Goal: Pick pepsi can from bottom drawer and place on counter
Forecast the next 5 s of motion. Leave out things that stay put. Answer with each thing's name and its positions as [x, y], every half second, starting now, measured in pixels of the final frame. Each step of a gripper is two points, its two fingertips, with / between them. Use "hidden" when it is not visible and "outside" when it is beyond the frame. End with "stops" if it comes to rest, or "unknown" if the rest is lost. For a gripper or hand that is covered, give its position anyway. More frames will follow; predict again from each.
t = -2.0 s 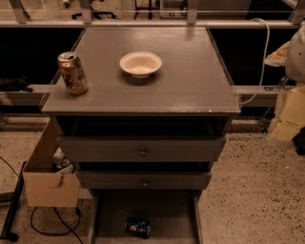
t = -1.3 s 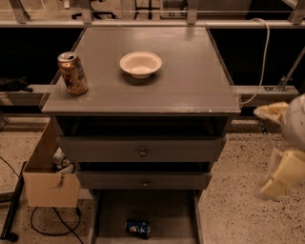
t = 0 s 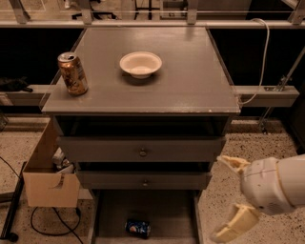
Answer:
robot gripper: [218, 158]/[212, 238] [199, 177]/[186, 242] [193, 186]/[179, 242] [193, 183]/[178, 241] [191, 183]/[176, 241] [189, 183]/[176, 240] [193, 183]/[182, 236] [191, 184]/[180, 237] [188, 186]/[178, 238] [188, 191]/[180, 241] [186, 194]/[180, 242]

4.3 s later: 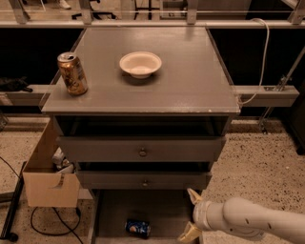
robot gripper: [188, 189]/[178, 240] [187, 193]/[181, 242] [182, 196]/[179, 242] [177, 198]/[174, 242] [173, 201]/[168, 242] [169, 202]/[163, 242] [167, 202]/[158, 242] [165, 203]/[156, 242] [162, 205]/[153, 242] [161, 206]/[150, 242] [160, 207]/[149, 242]

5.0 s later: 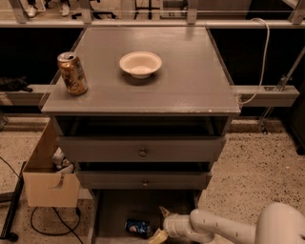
blue Pepsi can: [138, 228] [138, 228] [138, 228] [137, 228] [136, 228] [136, 228] [136, 227] [141, 223] [146, 222] [151, 223] [157, 225]
robot gripper: [160, 207]/[149, 242] [153, 210]/[144, 242] [148, 214]/[140, 242] [145, 218]/[138, 240] [143, 221]/[137, 235] [142, 221]/[137, 235] [142, 219]/[137, 234] [146, 215]/[141, 230] [152, 214]/[148, 230] [158, 215]/[154, 231] [163, 217]/[160, 234]

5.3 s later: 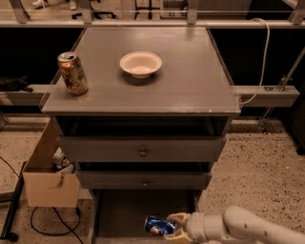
blue Pepsi can: [160, 226] [169, 228] [173, 216] [173, 206] [174, 186] [189, 159] [193, 140] [193, 140] [198, 130] [200, 117] [196, 102]
robot gripper: [167, 218]/[163, 236] [176, 219]/[172, 242] [181, 206]/[177, 232] [180, 196]/[177, 221] [182, 176]/[179, 201] [197, 148]/[194, 173] [202, 139]/[199, 163] [201, 130]/[199, 156] [205, 116]/[203, 144] [208, 102]/[206, 131] [203, 86]/[202, 115]

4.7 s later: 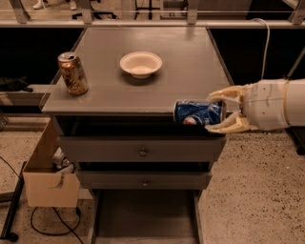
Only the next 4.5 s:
blue Pepsi can: [199, 113] [193, 97] [185, 83] [178, 82] [176, 81] [181, 81] [182, 82] [182, 82] [183, 84] [184, 86]
robot gripper: [206, 99]/[205, 127] [201, 82]/[199, 110] [193, 69]/[192, 95] [186, 67]/[184, 93] [183, 66]/[182, 91] [188, 67]/[187, 89] [189, 70]/[186, 91] [189, 70]/[186, 91] [192, 63]/[189, 96] [196, 51]/[193, 104]

